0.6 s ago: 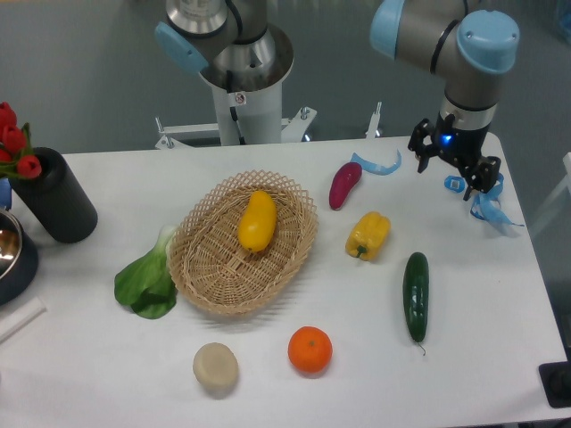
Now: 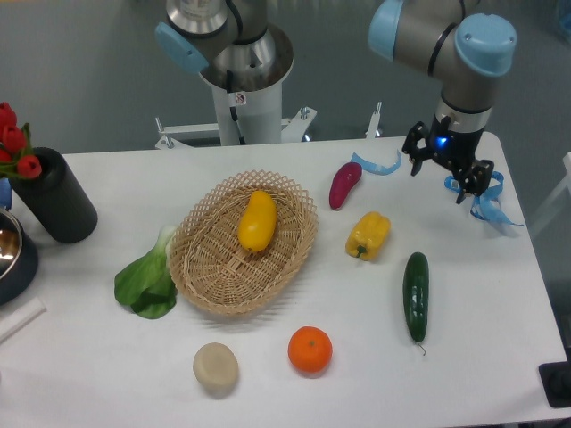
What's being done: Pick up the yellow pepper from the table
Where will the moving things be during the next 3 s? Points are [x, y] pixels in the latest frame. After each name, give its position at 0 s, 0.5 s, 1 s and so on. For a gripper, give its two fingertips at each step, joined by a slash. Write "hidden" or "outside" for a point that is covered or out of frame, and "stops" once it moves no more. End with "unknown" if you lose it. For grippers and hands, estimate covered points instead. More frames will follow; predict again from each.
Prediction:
yellow bell pepper: [368, 235] [368, 235] [368, 235] [368, 235] [368, 236] [370, 237] [383, 235]
gripper: [463, 198]/[421, 173] [435, 208]/[395, 183] [405, 222]/[366, 198] [398, 232]/[357, 211] [393, 244]/[353, 222] [377, 247]/[361, 238] [387, 239]/[385, 238]

